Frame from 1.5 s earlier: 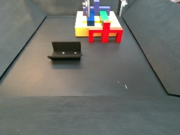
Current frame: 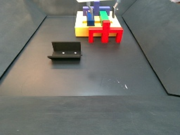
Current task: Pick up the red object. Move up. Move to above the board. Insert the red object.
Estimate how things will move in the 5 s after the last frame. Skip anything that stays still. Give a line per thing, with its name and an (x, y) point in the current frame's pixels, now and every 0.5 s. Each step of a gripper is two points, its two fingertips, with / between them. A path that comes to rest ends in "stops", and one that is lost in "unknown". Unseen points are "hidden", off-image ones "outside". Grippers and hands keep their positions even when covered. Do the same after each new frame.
red three-legged piece: (106, 32) (106, 32) (106, 32) (106, 32) (106, 32) (108, 31) (107, 32) (107, 32) (108, 27) (112, 5) hidden
gripper: (93, 18)/(112, 17) (96, 22)/(115, 20) (98, 24)/(116, 23) (99, 26)/(117, 25) (98, 25)/(116, 24) (103, 25)/(111, 24) (103, 25)/(111, 25) (103, 26)/(111, 25) (104, 19)/(112, 19) outside outside

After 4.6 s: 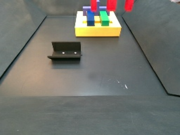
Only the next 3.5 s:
red three-legged piece: (112, 1) hidden hidden (99, 0) (99, 3) (98, 8) (98, 13) (98, 14)
gripper: outside outside outside outside outside (94, 0)/(102, 0) (94, 6)/(101, 5) (93, 6)/(101, 6)

